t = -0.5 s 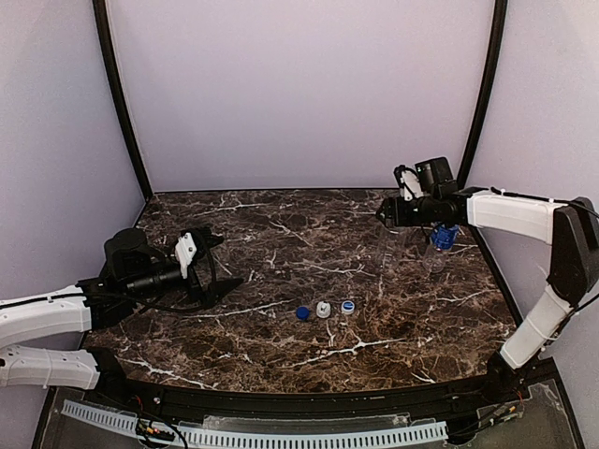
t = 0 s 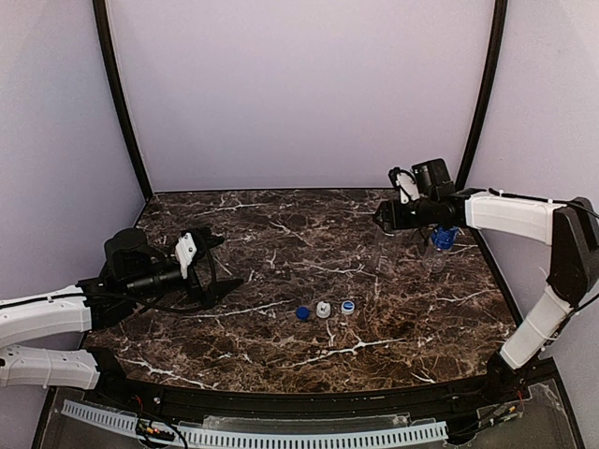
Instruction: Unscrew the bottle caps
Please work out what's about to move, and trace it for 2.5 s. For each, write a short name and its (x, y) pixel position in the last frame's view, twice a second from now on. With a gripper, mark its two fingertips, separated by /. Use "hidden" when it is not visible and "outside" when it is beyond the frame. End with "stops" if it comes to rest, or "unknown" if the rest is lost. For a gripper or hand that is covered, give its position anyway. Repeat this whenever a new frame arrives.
left gripper: (224, 239)/(242, 281) (225, 240)/(243, 281) (211, 231)/(234, 273) (182, 214)/(216, 256) (138, 221)/(171, 253) (130, 228)/(161, 257)
right gripper: (375, 220)/(380, 210) (370, 235)/(375, 224) (392, 219)/(397, 209) (441, 176)/(443, 169) (492, 238)/(495, 222) (494, 272)/(502, 256)

